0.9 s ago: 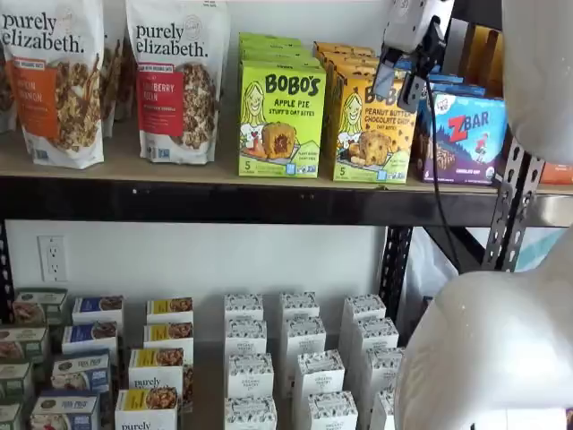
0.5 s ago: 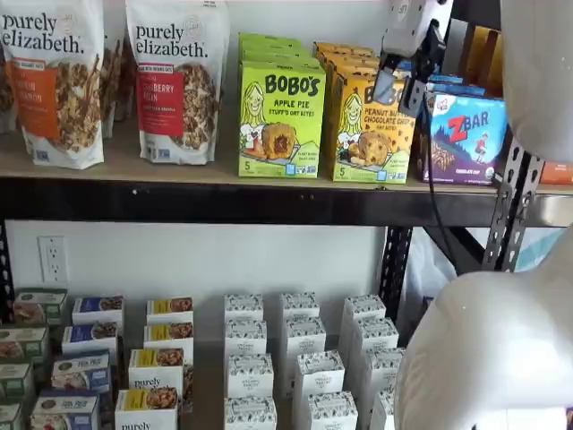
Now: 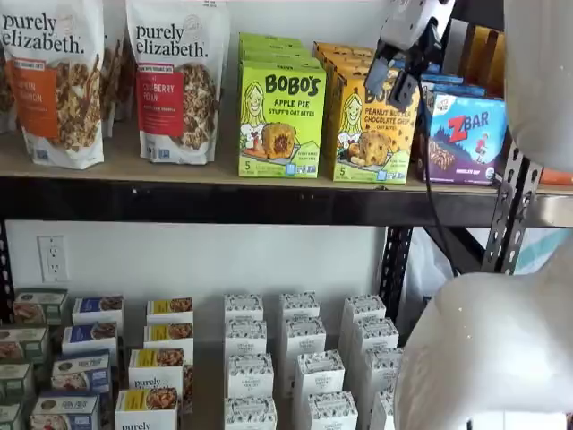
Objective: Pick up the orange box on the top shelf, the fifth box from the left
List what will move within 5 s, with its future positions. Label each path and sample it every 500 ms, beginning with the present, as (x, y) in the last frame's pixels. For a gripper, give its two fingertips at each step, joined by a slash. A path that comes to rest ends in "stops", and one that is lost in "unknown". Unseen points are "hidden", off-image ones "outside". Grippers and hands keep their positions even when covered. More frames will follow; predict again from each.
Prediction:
robot gripper: (371, 91)/(397, 107) (367, 67)/(384, 95) (363, 59)/(376, 92) (361, 56)/(372, 90) (358, 61)/(370, 94) (355, 66)/(367, 99) (353, 70)/(364, 102) (352, 70)/(364, 103) (354, 76)/(366, 109) (355, 83)/(368, 115) (357, 88)/(368, 119)

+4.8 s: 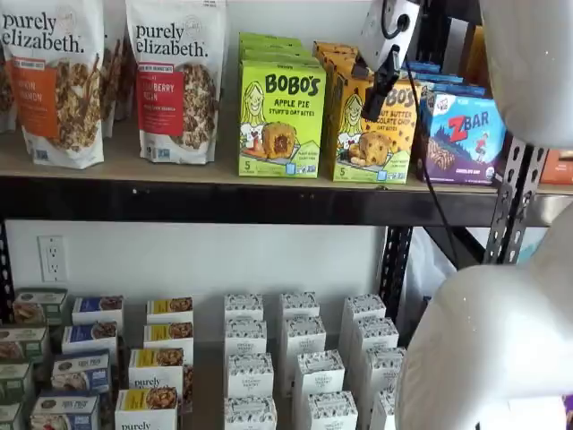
orange Bobo's oat bites box: (372, 127) (373, 128) (374, 128) (374, 128) (375, 128) (375, 128) (378, 127) (381, 125) (391, 120) (399, 118) (406, 121)
robot gripper: (356, 87)/(369, 119) (357, 91)/(368, 118) (358, 94)/(366, 118) (359, 97)/(365, 117) (359, 98)/(364, 117) (359, 99)/(364, 117) (361, 97)/(366, 115) (364, 94)/(369, 112) (373, 86)/(379, 104) (381, 83)/(387, 101) (388, 85)/(394, 104)

